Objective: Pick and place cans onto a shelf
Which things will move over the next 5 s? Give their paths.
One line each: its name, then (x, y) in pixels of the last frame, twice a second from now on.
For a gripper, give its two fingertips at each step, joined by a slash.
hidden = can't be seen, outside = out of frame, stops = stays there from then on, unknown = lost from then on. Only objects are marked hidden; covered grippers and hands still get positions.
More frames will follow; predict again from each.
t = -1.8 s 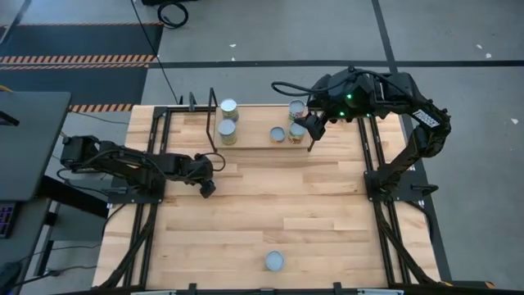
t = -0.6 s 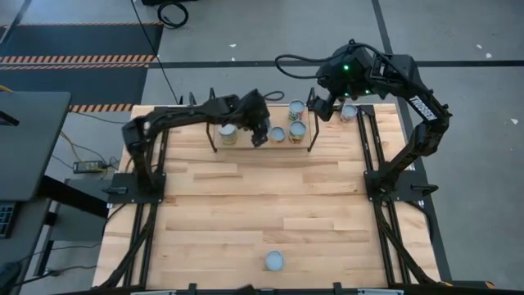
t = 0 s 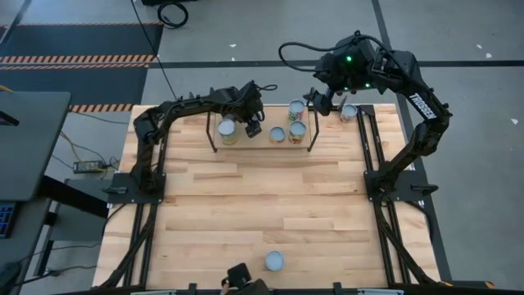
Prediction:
robot's left gripper: (252, 116)/(258, 127) (254, 117)/(258, 130) (253, 119)/(254, 133) (256, 120)/(256, 134) (257, 118)/(258, 133) (258, 119)/(259, 133) (261, 103)/(263, 121) (238, 81)/(246, 100) (200, 71)/(211, 90) (186, 64)/(199, 84) (178, 60)/(192, 78)
robot's right gripper: (303, 98)/(312, 78) (293, 91)/(304, 72) (287, 92)/(298, 75) (287, 92)/(298, 75) (289, 94)/(300, 76) (289, 94)/(299, 76) (290, 96)/(299, 78) (289, 100)/(295, 80) (263, 104)/(265, 92) (257, 110)/(257, 110) (256, 121)/(256, 121)

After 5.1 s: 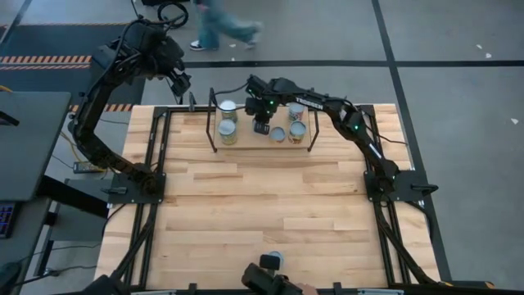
short can with orange label: (259, 125) (260, 124) hidden hidden hidden hidden hidden (277, 119) stops
robot's left gripper: (177, 59)/(191, 77) (176, 59)/(190, 77) (175, 60)/(190, 78) (175, 60)/(190, 78) (175, 60)/(190, 78) (174, 57)/(190, 75) (175, 59)/(191, 76) (194, 110)/(201, 130) (211, 158)/(216, 178) (219, 183)/(226, 201) (218, 190)/(225, 207)
robot's right gripper: (257, 123)/(257, 123) (259, 122)/(259, 122) (262, 123)/(262, 123) (273, 117)/(273, 117) (273, 117)/(273, 117) (275, 117)/(275, 117) (266, 109)/(266, 109) (268, 162)/(267, 158) (294, 233)/(286, 217) (287, 276)/(271, 255) (282, 275)/(266, 256)

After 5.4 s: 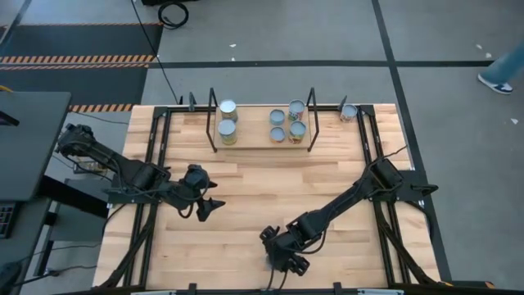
can with yellow-green label: (274, 261) hidden (254, 134) stops
robot's left gripper: (218, 186)/(225, 203) (211, 174)/(219, 190) (212, 134)/(220, 152) (196, 91)/(211, 107) (190, 82)/(208, 96) (202, 94)/(216, 109) (184, 93)/(195, 108) (195, 86)/(211, 98) (191, 81)/(209, 93) (182, 66)/(201, 77) (178, 61)/(198, 70)
robot's right gripper: (284, 269)/(268, 253) (267, 247)/(257, 233) (250, 148)/(250, 133) (249, 141)/(251, 127) (252, 143)/(253, 127) (246, 135)/(247, 117) (285, 88)/(294, 72) (328, 76)/(346, 75) (340, 89)/(353, 100) (341, 101)/(350, 115) (344, 106)/(351, 120)

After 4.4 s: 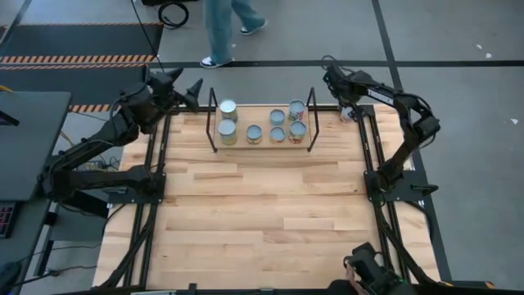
can with red and white label: (348, 113) (348, 113) (348, 113) (348, 113) (348, 113) (348, 113) (348, 113) (348, 114) (346, 118) (342, 154) (339, 190)
robot's left gripper: (184, 68)/(203, 79) (178, 62)/(198, 71) (174, 57)/(195, 66) (169, 53)/(190, 62) (169, 53)/(191, 62) (169, 54)/(191, 63) (171, 54)/(192, 64) (170, 52)/(191, 61) (174, 54)/(195, 64) (176, 57)/(197, 67) (178, 59)/(198, 70)
robot's right gripper: (340, 99)/(350, 112) (343, 107)/(350, 121) (342, 106)/(348, 120) (343, 107)/(349, 120) (344, 110)/(354, 122) (346, 109)/(355, 121) (343, 107)/(348, 121) (348, 107)/(352, 121) (340, 114)/(346, 126) (345, 119)/(357, 126) (333, 177)/(348, 175)

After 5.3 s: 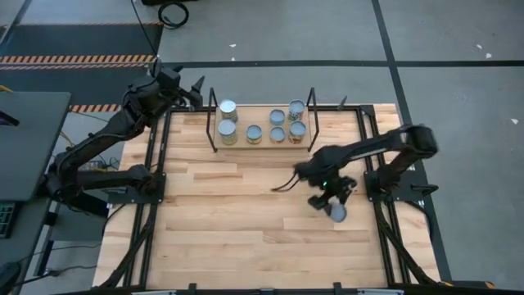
can with red and white label: (337, 212) (329, 220) (321, 218) (323, 223) hidden hidden (254, 105) (254, 109) (253, 113) stops
robot's left gripper: (185, 63)/(204, 75) (186, 87)/(202, 105) (188, 123)/(199, 141) (196, 132)/(204, 150) (201, 134)/(209, 152) (196, 124)/(206, 142) (194, 105)/(208, 121) (191, 84)/(208, 97) (195, 81)/(213, 91) stops
robot's right gripper: (329, 214)/(342, 207) (319, 225)/(329, 214) (307, 221)/(317, 203) (314, 229)/(325, 211) (321, 232)/(328, 215) (279, 179)/(287, 166) (261, 121)/(271, 111) (253, 116)/(262, 107) (253, 119)/(262, 110) (251, 119)/(261, 109) (247, 116)/(257, 106)

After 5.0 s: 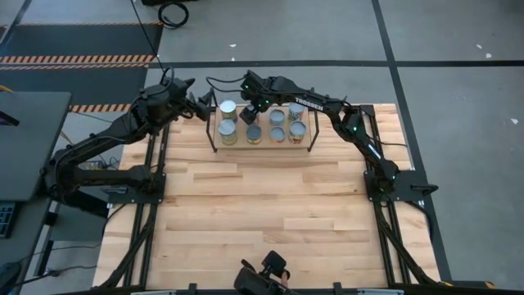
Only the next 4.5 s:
robot's left gripper: (196, 79)/(213, 91) (195, 79)/(213, 91) (195, 79)/(213, 91) (190, 78)/(207, 90) (194, 96)/(198, 109) (199, 134)/(199, 134) (204, 138)/(203, 139) (218, 157)/(218, 159) (222, 168)/(222, 170) (217, 171)/(217, 173)
robot's right gripper: (247, 116)/(257, 106) (248, 118)/(258, 108) (248, 120)/(260, 108) (250, 112)/(264, 101) (261, 103)/(271, 90) (291, 167)/(294, 153) (318, 222)/(314, 209) (332, 198)/(326, 186) (344, 178)/(339, 167) (363, 172)/(357, 161)

